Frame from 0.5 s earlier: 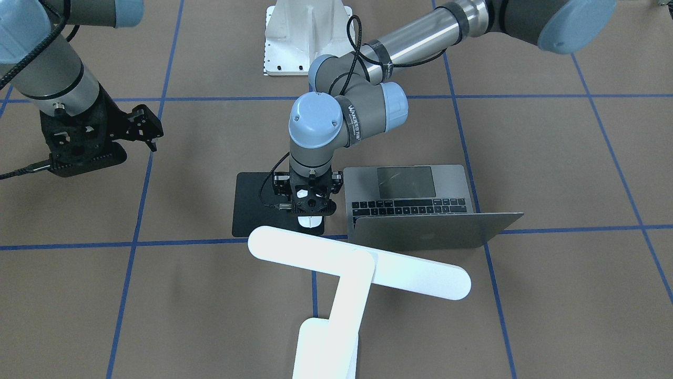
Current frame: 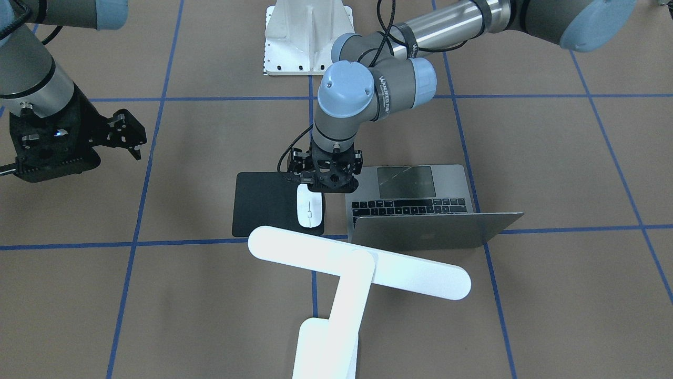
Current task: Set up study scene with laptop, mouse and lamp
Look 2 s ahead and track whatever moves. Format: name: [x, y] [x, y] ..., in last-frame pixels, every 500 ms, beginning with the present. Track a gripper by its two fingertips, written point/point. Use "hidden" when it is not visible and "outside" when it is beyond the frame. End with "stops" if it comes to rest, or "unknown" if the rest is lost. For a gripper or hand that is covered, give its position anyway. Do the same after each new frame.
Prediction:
robot's left gripper: [341, 178]/[303, 176] [393, 160]/[354, 156] [502, 164]/[462, 157] [618, 172]/[575, 165] outside/[647, 163]
robot's right gripper: [136, 156]/[82, 169] [90, 171]/[34, 180] [19, 188]/outside outside outside

